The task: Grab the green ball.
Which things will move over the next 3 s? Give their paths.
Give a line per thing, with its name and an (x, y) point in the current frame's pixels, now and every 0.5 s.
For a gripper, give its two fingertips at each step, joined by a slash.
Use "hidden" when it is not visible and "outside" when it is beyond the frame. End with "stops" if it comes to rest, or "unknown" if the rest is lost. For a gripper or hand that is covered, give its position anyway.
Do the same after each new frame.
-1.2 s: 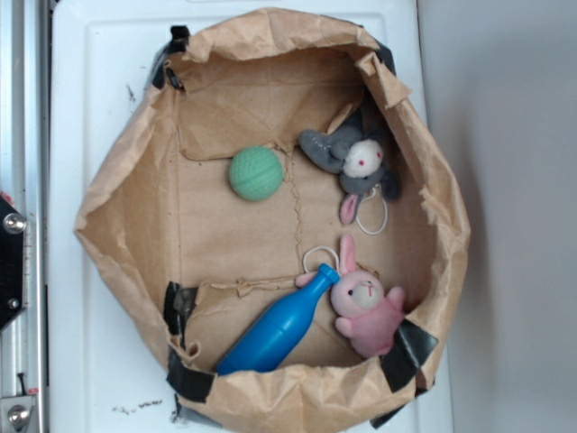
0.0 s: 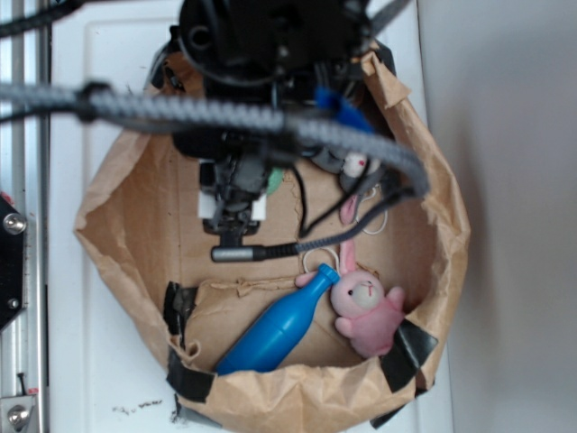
green ball: (255, 173) (255, 173) (255, 173) (255, 173) (255, 173) (248, 175) (242, 178)
black robot gripper: (198, 144)/(281, 147) (198, 144)/(281, 147) (203, 145)/(285, 150) (214, 147)/(295, 157) (225, 149)/(305, 164) (219, 156)/(293, 172) (212, 164)/(281, 179)

